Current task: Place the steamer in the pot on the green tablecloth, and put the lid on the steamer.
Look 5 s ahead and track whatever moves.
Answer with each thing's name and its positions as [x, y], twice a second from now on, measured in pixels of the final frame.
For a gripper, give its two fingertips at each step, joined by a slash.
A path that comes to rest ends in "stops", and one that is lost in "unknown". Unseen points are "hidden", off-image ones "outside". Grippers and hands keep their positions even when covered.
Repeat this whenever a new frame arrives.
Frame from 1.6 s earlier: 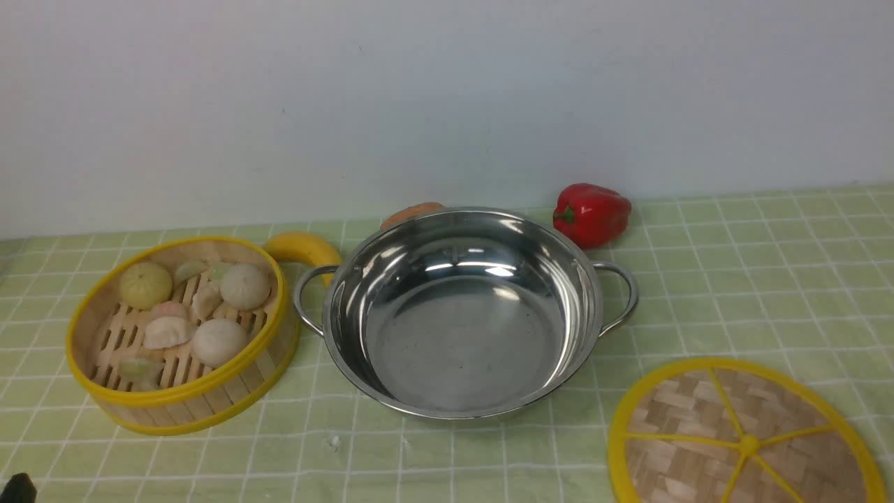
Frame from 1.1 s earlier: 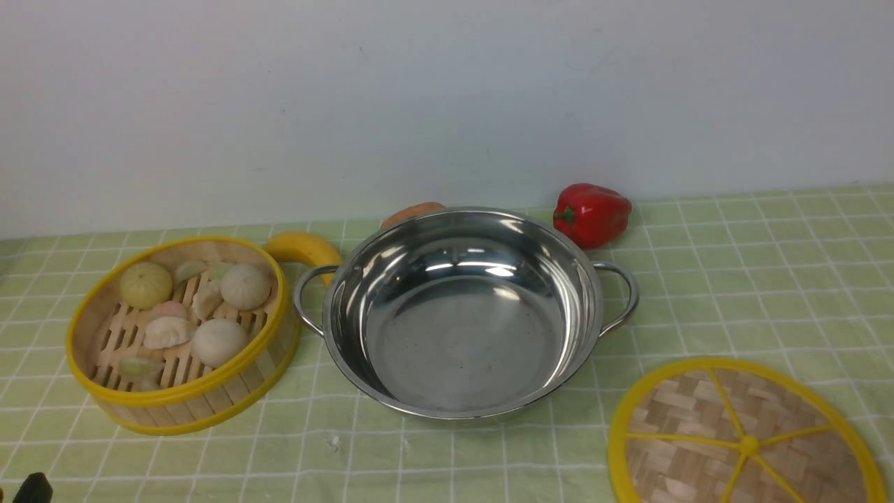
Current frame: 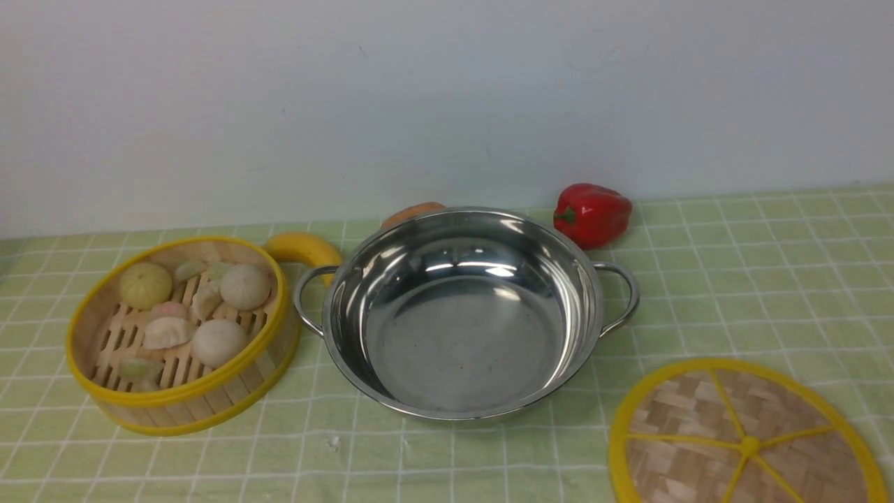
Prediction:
bamboo steamer with buns: [183, 335] [183, 335] [183, 335] [183, 335] [180, 333] [158, 281] [217, 233] [429, 295] [469, 313] stops
robot's left gripper: outside outside/[5, 221] outside [41, 348]/[71, 337] [64, 349]/[79, 344] [41, 318]/[48, 316] [157, 182]/[164, 182] [373, 263]/[379, 264] [378, 275]/[384, 277] [373, 287]/[392, 292] [334, 150]/[387, 164]
robot's right gripper: outside outside [893, 433]/outside [861, 431]/outside [850, 428]/[882, 431] [841, 437]/[872, 441] [840, 446]/[871, 450] [839, 452]/[871, 456] [839, 453]/[871, 457] [839, 453]/[871, 457] [834, 436]/[864, 440]

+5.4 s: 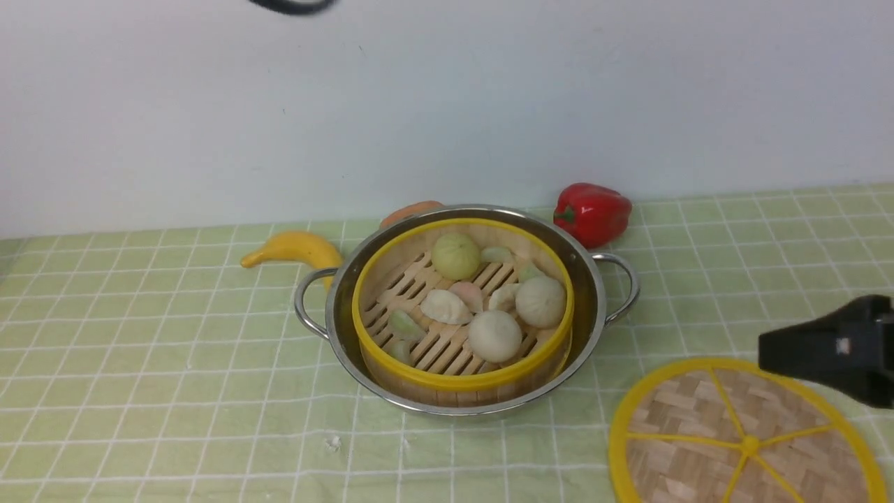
yellow-rimmed woven lid: [747, 451] [747, 451] [748, 451] [753, 449] [782, 435] [657, 238] [485, 258] [468, 296] [464, 300] [460, 296] [455, 292]
robot's left gripper: outside outside [103, 299]/[103, 299] [109, 309]/[109, 309] [119, 326]/[119, 326] [122, 332]/[122, 332] [128, 344]/[128, 344] [128, 344]/[128, 344] [128, 344]/[128, 344] [128, 344]/[128, 344] [131, 351]/[131, 351]
robot's right gripper: [773, 351]/[798, 354] [794, 438]/[825, 435] [747, 428]/[776, 424] [748, 443]/[771, 439] [778, 423]/[795, 418] [675, 199]/[692, 194] [484, 224]/[497, 217] [467, 261]/[479, 254] [462, 266]/[474, 259] [451, 248]/[462, 241] [448, 256]/[460, 248]

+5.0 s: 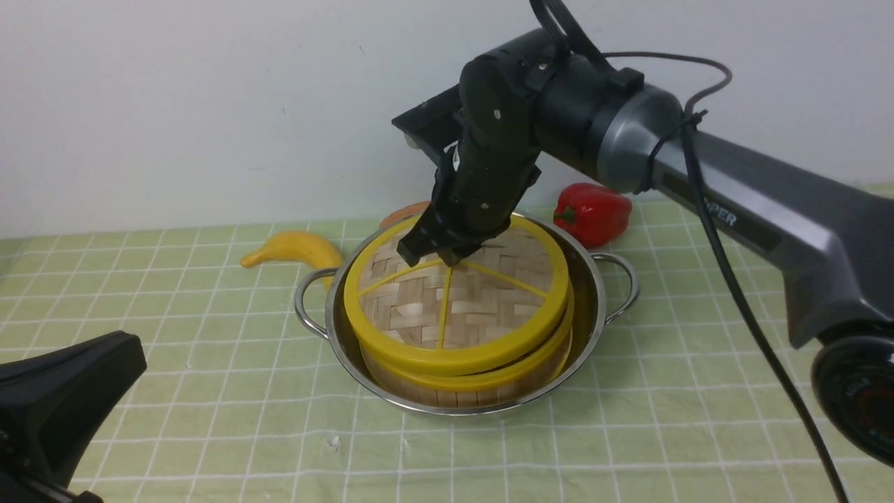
robot's left gripper: [131, 351]/[131, 351] [131, 351]/[131, 351] [131, 352]/[131, 352] [131, 352]/[131, 352] [130, 350]/[131, 350] [128, 349]/[133, 351] [126, 348]/[135, 352] [123, 347]/[137, 353] [122, 347]/[138, 353] [119, 346]/[141, 354] [46, 429]/[74, 437]
robot's right gripper: [448, 256]/[460, 248] [452, 249]/[464, 242] [460, 263]/[472, 256] [453, 272]/[479, 256] [517, 8]/outside [792, 67]/[792, 67] [772, 334]/[774, 333] [873, 354]/[879, 351] outside outside outside

